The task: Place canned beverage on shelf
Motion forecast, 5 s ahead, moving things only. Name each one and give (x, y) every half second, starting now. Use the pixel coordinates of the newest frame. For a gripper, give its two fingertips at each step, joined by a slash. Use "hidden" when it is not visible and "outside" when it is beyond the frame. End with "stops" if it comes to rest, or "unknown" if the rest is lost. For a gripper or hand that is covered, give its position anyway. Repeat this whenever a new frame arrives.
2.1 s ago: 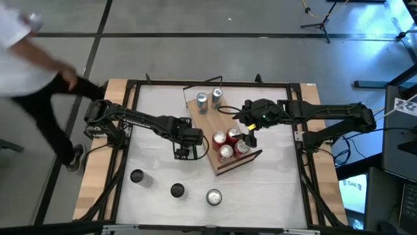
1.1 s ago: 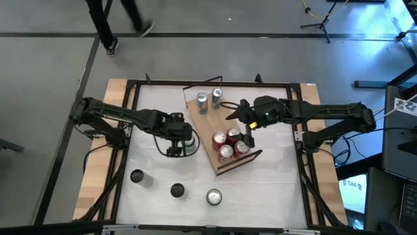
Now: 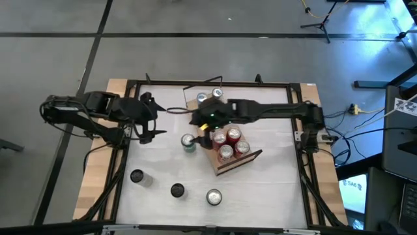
green soda can: (189, 144) (189, 144) (189, 144) (189, 144) (189, 144) (188, 144) (189, 140) (196, 130) (206, 124) (214, 119) (214, 117)
robot's left gripper: (166, 111)/(167, 131) (164, 110)/(164, 130) (164, 110)/(165, 130) (164, 110)/(165, 130) (164, 110)/(165, 130) (164, 110)/(165, 130) (164, 110)/(165, 130) (164, 110)/(165, 130) (166, 117)/(167, 136) (178, 122)/(179, 140) (179, 123)/(181, 141)
robot's right gripper: (190, 140)/(191, 124) (187, 146)/(187, 130) (186, 144)/(187, 128) (186, 148)/(187, 133) (187, 147)/(188, 134) (187, 148)/(187, 136) (189, 146)/(189, 133) (194, 133)/(194, 120) (203, 123)/(204, 111) (212, 121)/(213, 109) (214, 119)/(215, 107)

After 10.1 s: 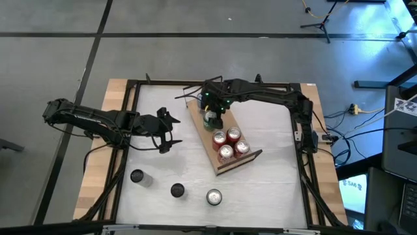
robot's right gripper: (209, 124)/(210, 111) (209, 124)/(210, 110) (215, 121)/(216, 105) (227, 119)/(227, 102) (228, 115)/(230, 98) (213, 112)/(216, 96) (206, 119)/(208, 104) (208, 122)/(211, 107) stops

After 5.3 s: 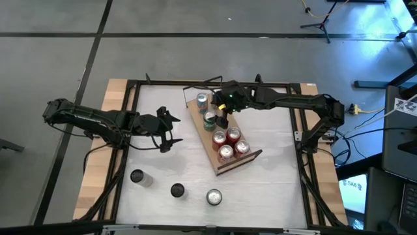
green soda can: (210, 121) (209, 122) (209, 122) (209, 122) (209, 123) (214, 122) (219, 122) (223, 122) stops
robot's right gripper: (208, 119)/(211, 103) (207, 125)/(210, 111) (207, 126)/(210, 110) (207, 127)/(209, 111) (206, 126)/(208, 114) (211, 125)/(213, 113) (217, 125)/(219, 112) (224, 124)/(226, 112) stops

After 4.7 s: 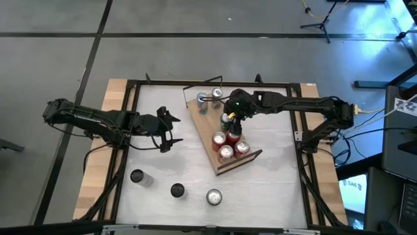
robot's right gripper: (224, 125)/(226, 113) (224, 125)/(226, 113) (224, 126)/(226, 113) (224, 127)/(227, 112) (225, 122)/(228, 107) (225, 137)/(223, 121) (230, 168)/(223, 151) (232, 197)/(222, 178) (228, 207)/(218, 189) (220, 206)/(212, 188) (217, 203)/(209, 186)

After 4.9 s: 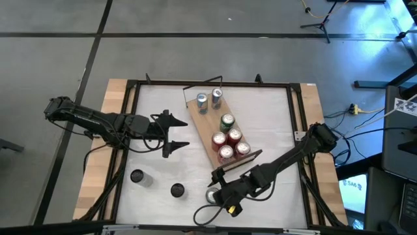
green soda can: (213, 196) (212, 195) (213, 197) (214, 199) (214, 200) (211, 196) (201, 174) (191, 143) (193, 129) (203, 122) (206, 121)
robot's left gripper: (188, 125)/(190, 143) (188, 125)/(190, 142) (188, 125)/(190, 142) (188, 125)/(190, 142) (188, 125)/(190, 143) (188, 125)/(190, 142) (186, 119)/(189, 137) (165, 103)/(168, 121) stops
robot's right gripper: (215, 203)/(208, 186) (215, 203)/(208, 186) (217, 206)/(210, 189) (217, 206)/(210, 188) (214, 209)/(208, 192) (213, 207)/(207, 192) (202, 186)/(197, 169) (188, 144)/(186, 130) (189, 132)/(187, 119) (204, 128)/(201, 116) (207, 125)/(205, 113)

